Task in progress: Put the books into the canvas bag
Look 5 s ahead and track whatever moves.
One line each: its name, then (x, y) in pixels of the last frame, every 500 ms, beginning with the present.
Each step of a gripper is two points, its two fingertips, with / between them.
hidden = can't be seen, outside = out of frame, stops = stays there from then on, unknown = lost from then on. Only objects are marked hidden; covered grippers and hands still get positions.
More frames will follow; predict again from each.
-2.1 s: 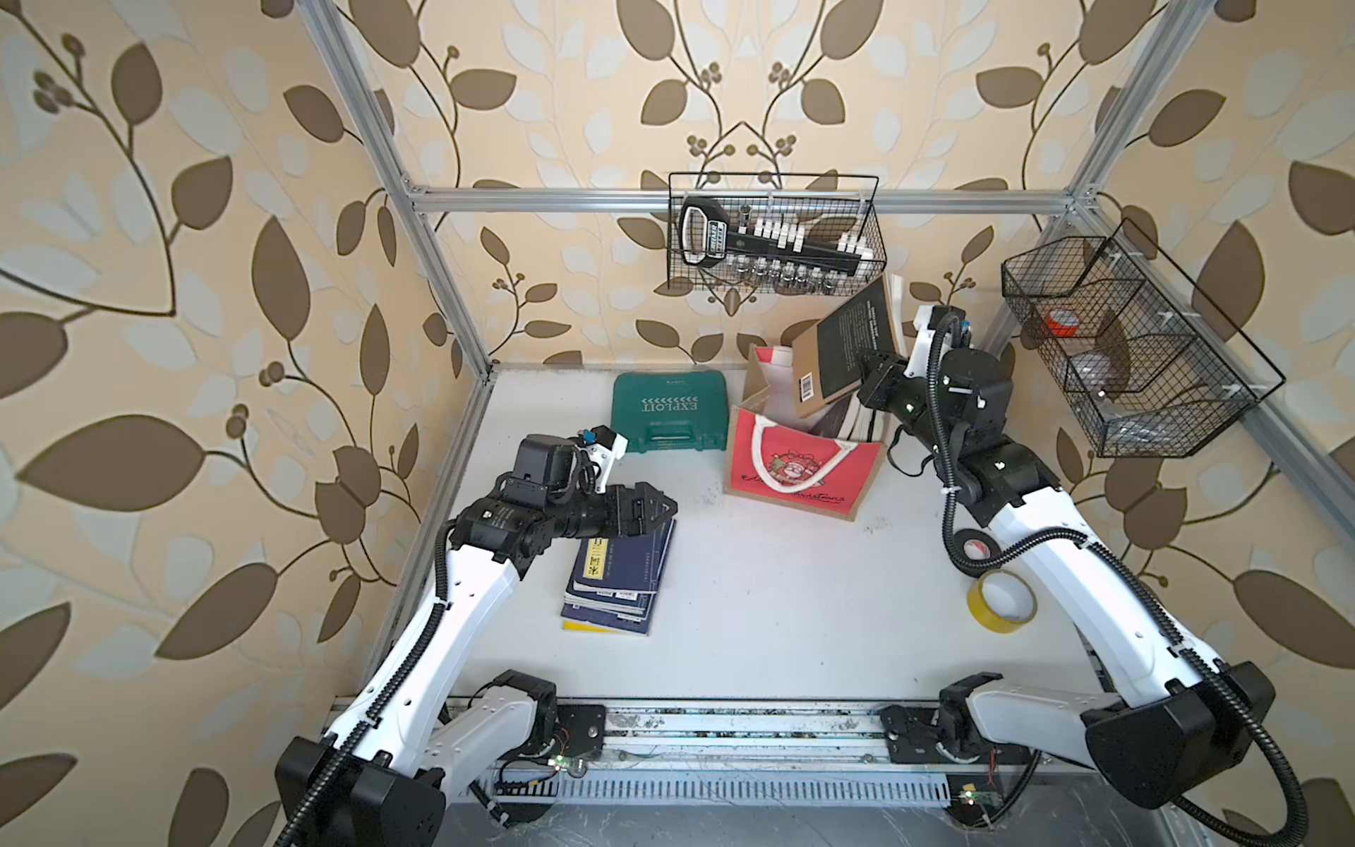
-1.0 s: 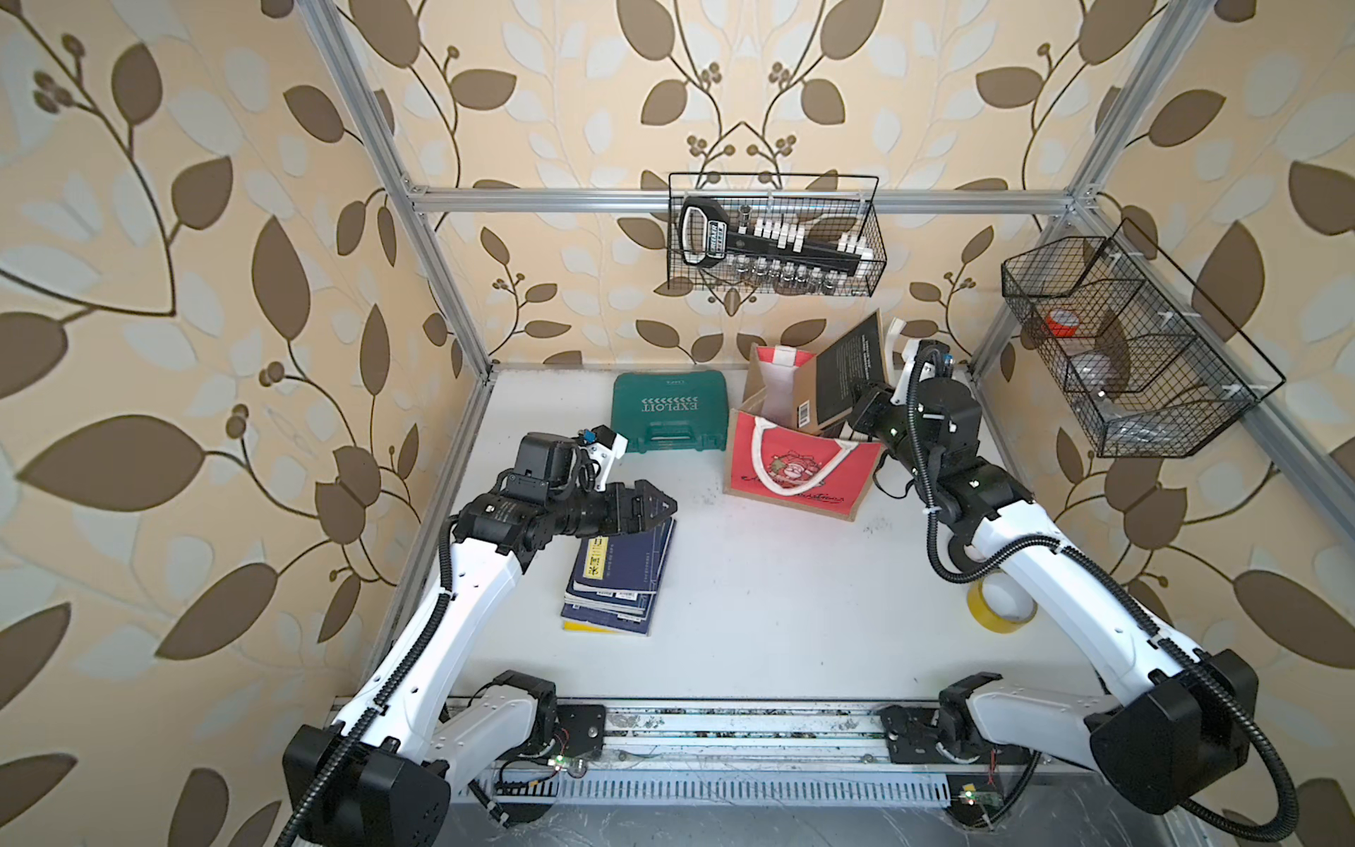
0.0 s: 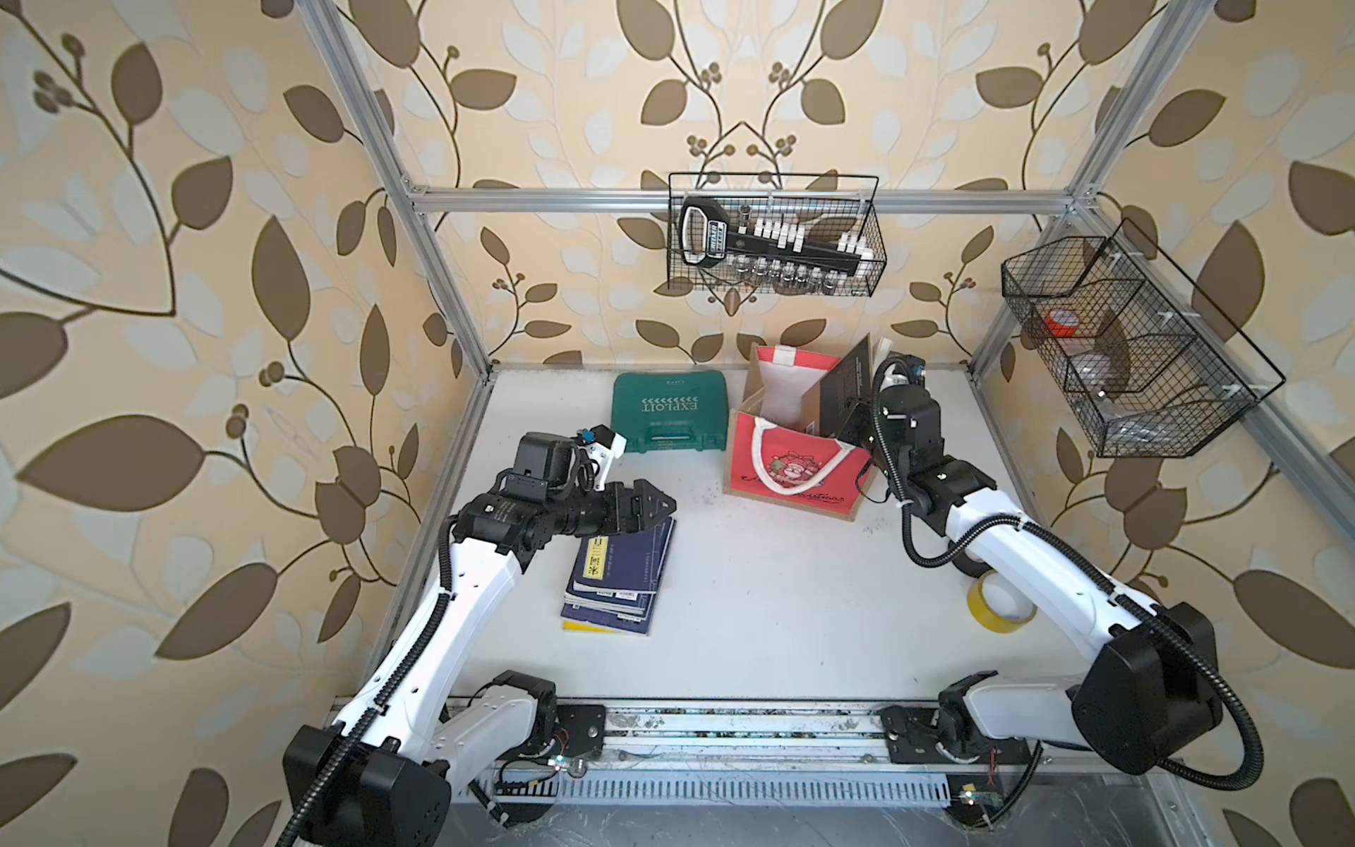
black book with tan edge: (841, 394) (796, 377) (821, 398) (834, 411) stops
robot's left gripper: (633, 512)/(674, 505) (633, 512)/(674, 506) (633, 512)/(674, 505) (633, 512)/(673, 505) (634, 512)/(674, 505) (626, 512)/(669, 502) (583, 517)/(629, 492) (579, 536)/(624, 506) (578, 548)/(622, 516) (589, 552)/(630, 520) (594, 553)/(634, 521)
robot's right gripper: (848, 400)/(854, 402) (800, 380)/(806, 382) (833, 403)/(840, 405) (839, 401)/(854, 406) (846, 371)/(883, 382) (763, 406)/(811, 394) (703, 509)/(740, 481) (682, 554)/(718, 533) (679, 570)/(716, 550) (680, 553)/(715, 539) (659, 524)/(690, 516)

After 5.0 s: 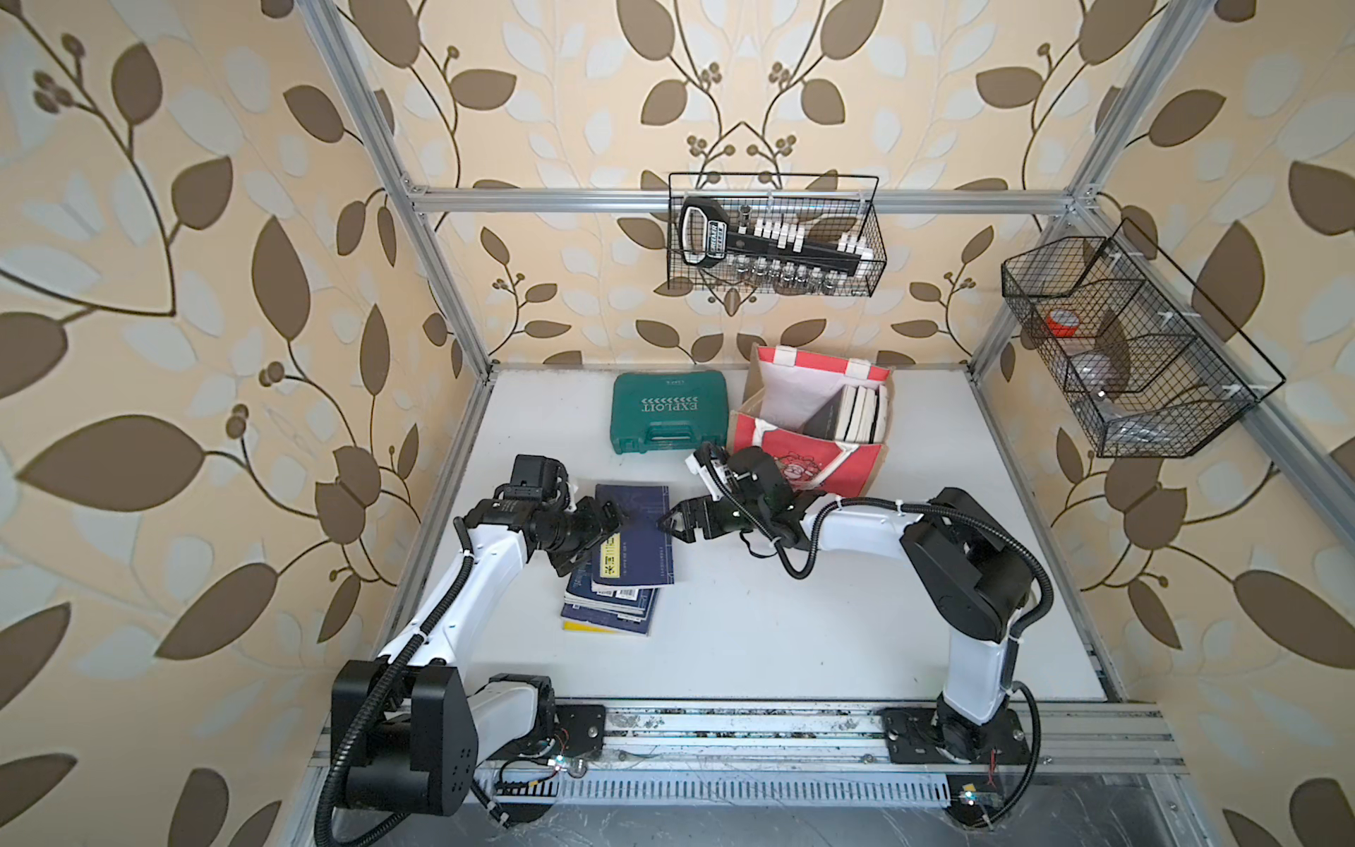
navy book with yellow label: (631, 534) (631, 534) (633, 531) (650, 516) (667, 500) (697, 474) (712, 456) (717, 460) (721, 470) (728, 491) (732, 502)
robot's left gripper: (594, 553)/(634, 521) (595, 554)/(634, 521) (597, 548)/(635, 515) (599, 541)/(636, 508) (617, 519)/(648, 489) (658, 505)/(679, 481) (680, 507)/(701, 490) (690, 489)/(696, 483) (692, 495)/(694, 494) (696, 517)/(697, 517) (700, 527)/(701, 527)
robot's right gripper: (659, 524)/(690, 515) (647, 509)/(671, 505) (649, 495)/(660, 493) (664, 510)/(666, 509) (683, 484)/(684, 483) (732, 446)/(733, 446) (753, 425)/(753, 425) (757, 434)/(757, 434) (770, 446)/(772, 446) (776, 477)/(768, 469) (775, 482)/(772, 478)

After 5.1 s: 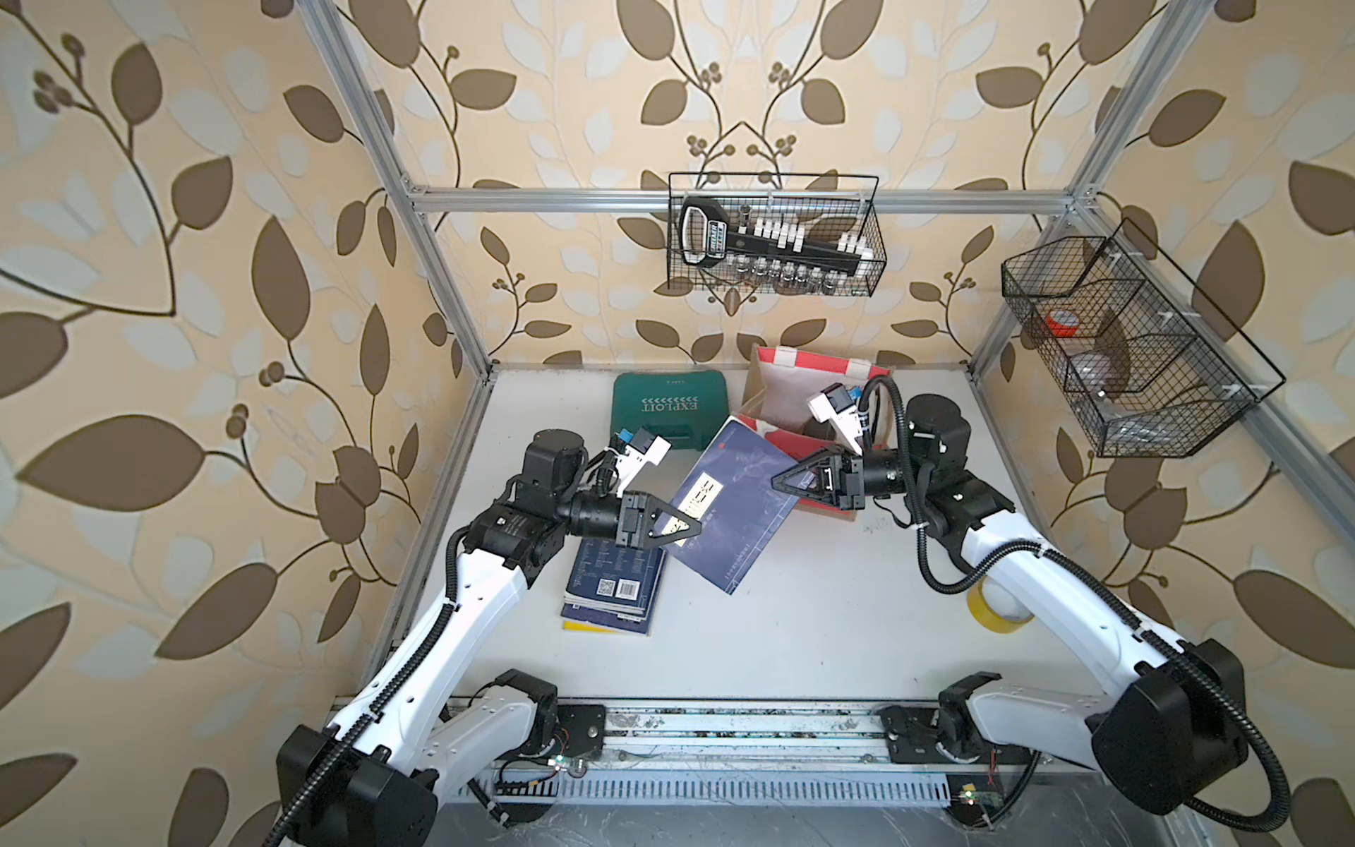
navy book with yellow label: (733, 504) (777, 402) (822, 367) (846, 377) (832, 398) (820, 408) (815, 423) stops
robot's left gripper: (699, 527)/(700, 528) (688, 516)/(705, 518) (679, 509)/(698, 506) (680, 509)/(699, 505) (679, 507)/(699, 503) (679, 507)/(699, 503) (677, 507)/(698, 502) (637, 497)/(667, 477) (585, 530)/(621, 494) (571, 556)/(606, 516) (586, 554)/(616, 514)
robot's right gripper: (773, 482)/(771, 480) (804, 407)/(805, 406) (875, 353)/(878, 354) (868, 389)/(871, 390) (849, 403)/(852, 405) (842, 408)/(845, 409) (836, 396)/(861, 408) (805, 383)/(852, 388) (662, 507)/(704, 481) (645, 549)/(687, 531) (655, 545)/(692, 536)

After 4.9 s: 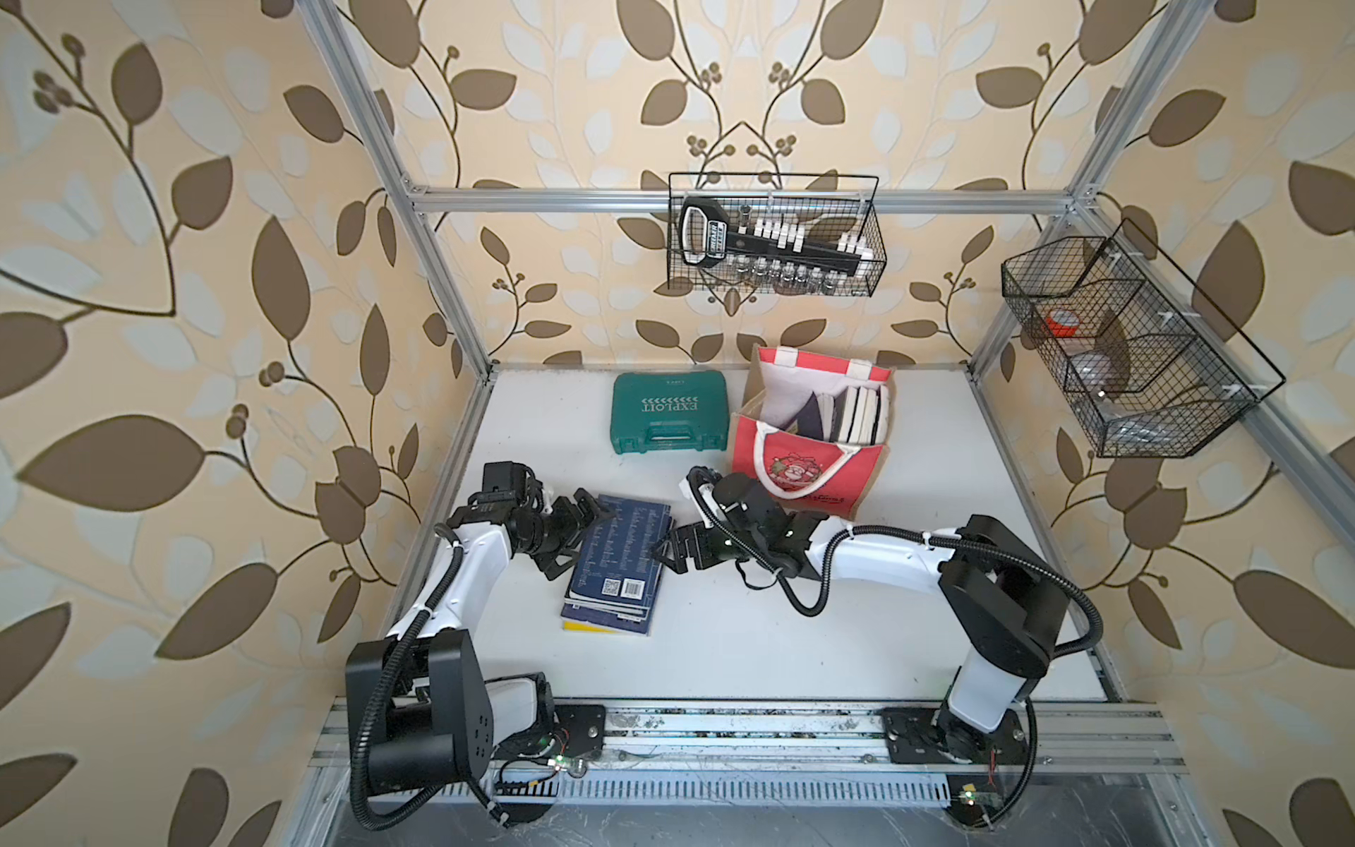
blue book with QR codes: (620, 551) (628, 549) (631, 550) (639, 562) (655, 526) (693, 499) (726, 486) (742, 487) (745, 493) (742, 510) (760, 481)
robot's left gripper: (582, 555)/(613, 515) (589, 554)/(618, 514) (596, 555)/(628, 518) (600, 553)/(632, 516) (627, 523)/(651, 493) (669, 510)/(690, 497) (699, 516)/(712, 512) (706, 514)/(707, 514) (703, 520)/(704, 520) (699, 537)/(700, 538) (691, 536)/(702, 545)
robot's right gripper: (653, 552)/(691, 540) (653, 532)/(686, 527) (650, 514)/(668, 512) (657, 511)/(659, 511) (679, 471)/(681, 470) (728, 442)/(729, 442) (766, 428)/(766, 428) (781, 428)/(780, 428) (779, 460)/(777, 458) (779, 485)/(775, 481) (770, 490)/(769, 488)

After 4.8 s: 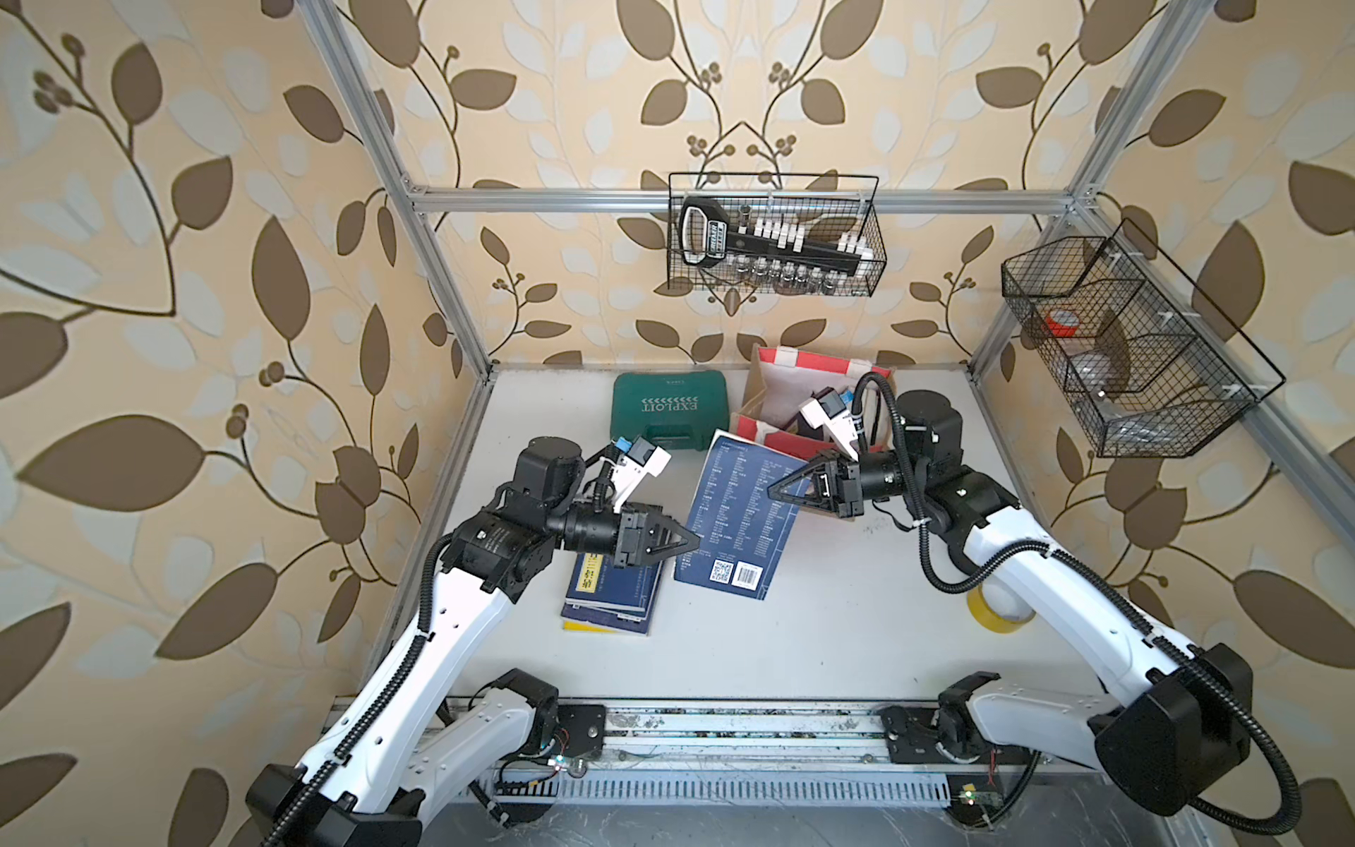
blue book with QR codes: (741, 515) (797, 413) (837, 365) (826, 374) (812, 399) (810, 416) stops
robot's left gripper: (696, 540)/(698, 541) (672, 523)/(701, 537) (654, 514)/(691, 526) (653, 513)/(690, 525) (652, 513)/(690, 523) (652, 512)/(690, 521) (635, 507)/(676, 502) (593, 532)/(635, 503) (571, 558)/(612, 521) (572, 556)/(611, 519) (585, 558)/(620, 520)
robot's right gripper: (769, 492)/(769, 491) (801, 417)/(802, 417) (873, 356)/(876, 357) (837, 374)/(841, 376) (816, 402)/(820, 403) (820, 392)/(847, 401) (786, 380)/(844, 381) (683, 501)/(724, 469) (667, 566)/(705, 539) (668, 576)/(707, 553) (678, 555)/(715, 540)

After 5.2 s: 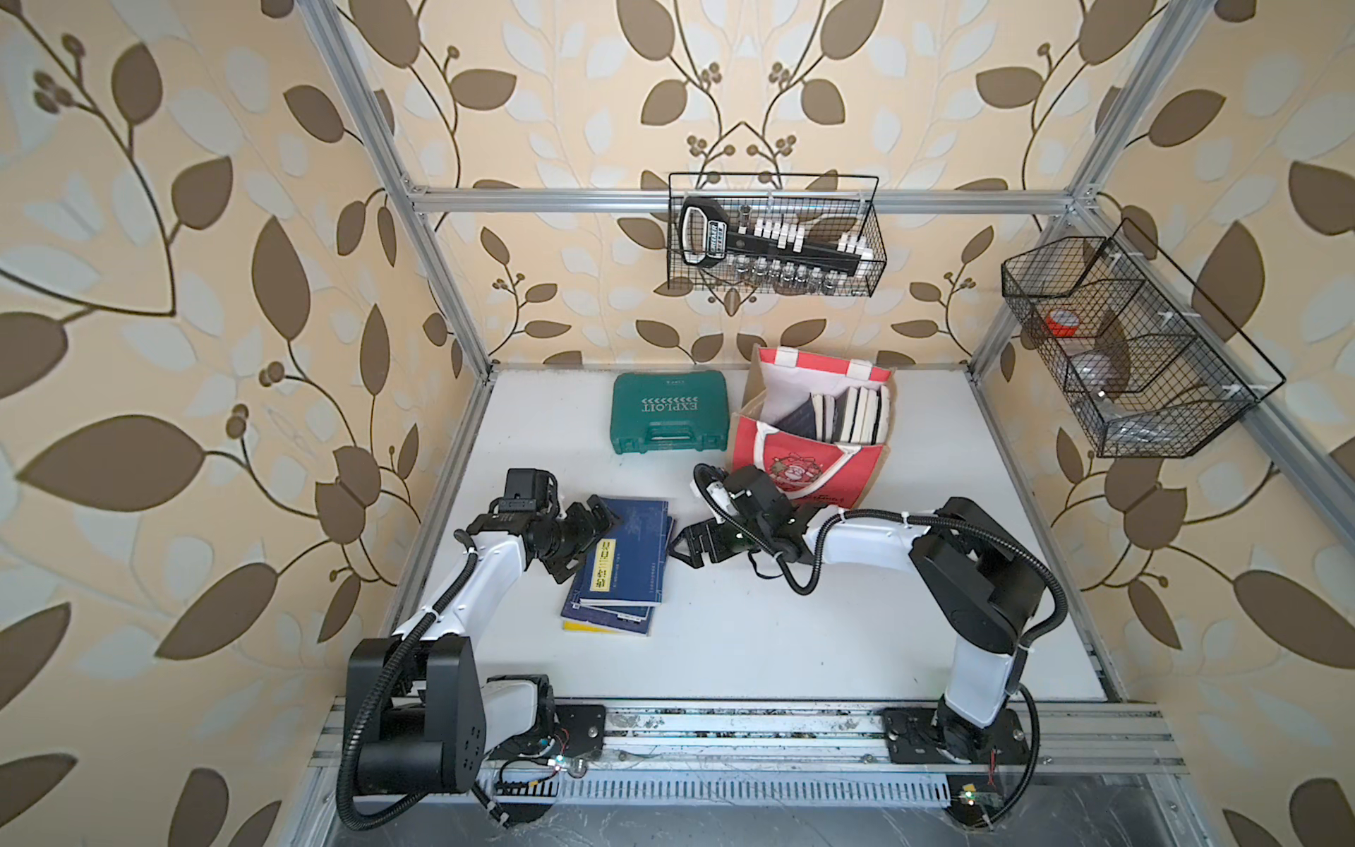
blue book with yellow label: (625, 548) (633, 545) (640, 544) (643, 542) (641, 539) (639, 533) (644, 523) (668, 490) (681, 454) (694, 464) (721, 510)
robot's left gripper: (588, 558)/(622, 521) (596, 552)/(628, 515) (604, 550)/(636, 515) (607, 549)/(638, 513) (606, 551)/(637, 514) (609, 548)/(639, 512) (609, 546)/(640, 510) (621, 498)/(648, 471) (668, 498)/(682, 485) (677, 499)/(678, 498) (701, 549)/(703, 550)
robot's right gripper: (670, 550)/(706, 536) (671, 533)/(705, 522) (666, 530)/(690, 521) (661, 527)/(679, 521) (656, 529)/(671, 522) (656, 542)/(667, 536) (660, 543)/(661, 543) (691, 504)/(692, 504) (703, 477)/(703, 477) (722, 476)/(725, 470) (752, 476)/(748, 466)

